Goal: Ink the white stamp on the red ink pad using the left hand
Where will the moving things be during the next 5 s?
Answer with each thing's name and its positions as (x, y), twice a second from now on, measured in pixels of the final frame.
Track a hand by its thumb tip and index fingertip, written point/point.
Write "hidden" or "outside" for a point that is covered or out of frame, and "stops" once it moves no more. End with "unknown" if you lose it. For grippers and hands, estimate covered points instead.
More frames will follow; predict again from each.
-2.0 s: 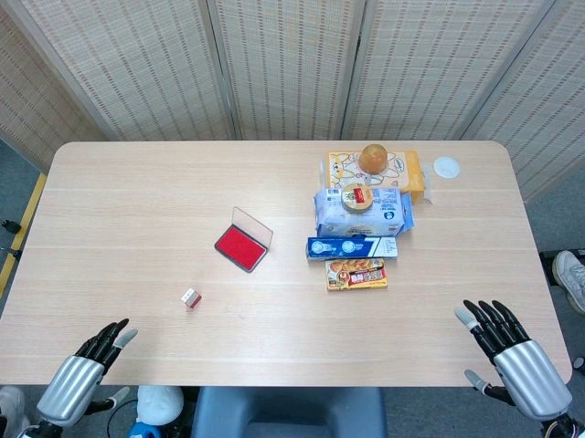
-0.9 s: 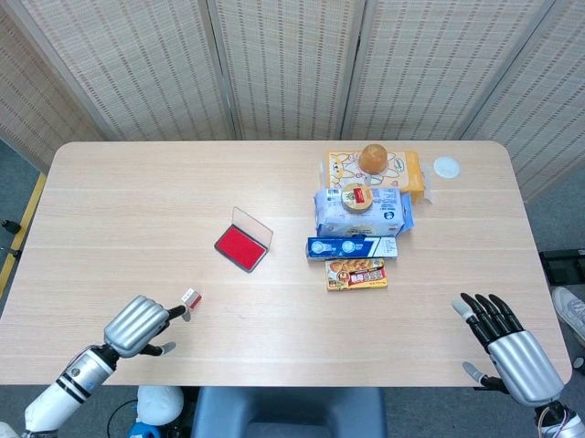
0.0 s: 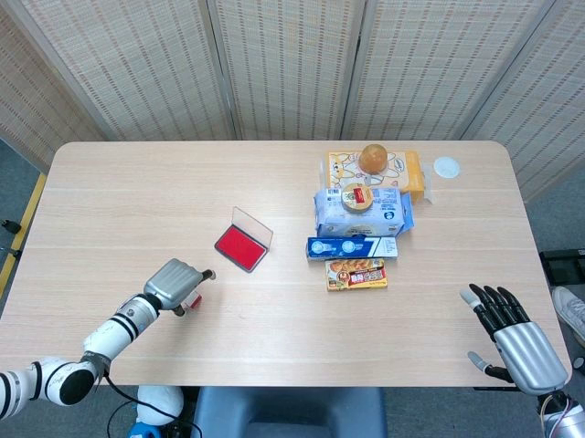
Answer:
small white stamp with red base: (191, 298) (191, 298) (191, 298) (191, 298) (190, 300) (188, 298) (186, 297) (184, 290) (204, 272) (229, 256) (242, 251)
left robot hand: (185, 310)/(212, 278) (181, 309)/(205, 284) (182, 308)/(202, 289) (182, 306)/(197, 292) (180, 305)/(195, 293) (180, 302)/(193, 290) (177, 300)/(189, 290) (175, 296)/(186, 283) (197, 278)/(207, 264) (223, 262)/(234, 249) (236, 255)/(247, 243)
right robot hand: (469, 353)/(462, 291) (469, 350)/(462, 288) (469, 350)/(463, 288) (468, 350)/(461, 288) (468, 349)/(461, 288) (468, 349)/(461, 288) (466, 349)/(460, 288) (468, 349)/(462, 288) (473, 341)/(471, 279) (487, 328)/(491, 265) (497, 325)/(504, 261)

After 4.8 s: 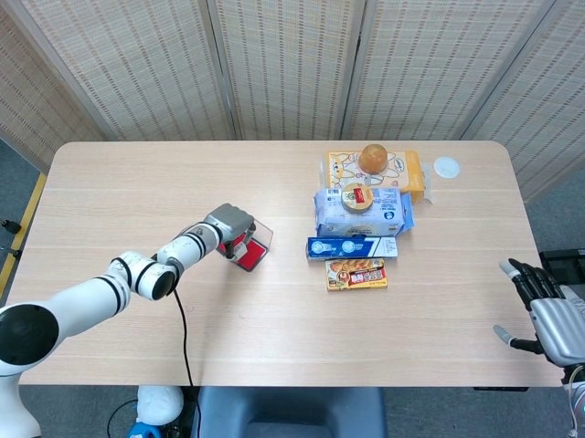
small white stamp with red base: (239, 252) (247, 249) (249, 248) (246, 249) (241, 249) (241, 251) (241, 252) (237, 251) (223, 253) (208, 262) (205, 271)
left robot hand: (233, 256)/(244, 244) (242, 254)/(253, 241) (244, 254)/(255, 241) (240, 254)/(252, 241) (236, 254)/(247, 241) (235, 256)/(247, 243) (235, 257)/(246, 244) (231, 256)/(242, 243) (217, 258)/(227, 245) (201, 267)/(210, 253) (197, 276)/(207, 262)
right robot hand: (495, 327)/(501, 262) (501, 323)/(509, 260) (503, 322)/(512, 259) (502, 322)/(510, 260) (499, 323)/(506, 261) (498, 323)/(506, 261) (498, 323)/(506, 261) (497, 324)/(504, 262) (493, 328)/(498, 265) (489, 332)/(491, 269) (488, 335)/(490, 272)

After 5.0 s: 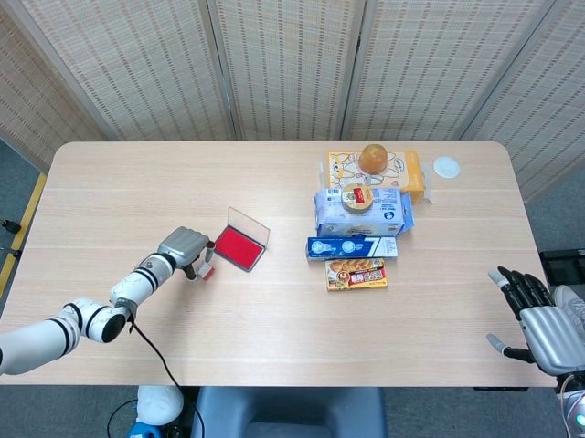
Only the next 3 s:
left robot hand: (197, 276)/(207, 262) (198, 277)/(207, 264) (197, 281)/(207, 267) (202, 286)/(213, 245) (182, 288)/(188, 234) (146, 322)/(147, 265) (114, 356)/(112, 297)

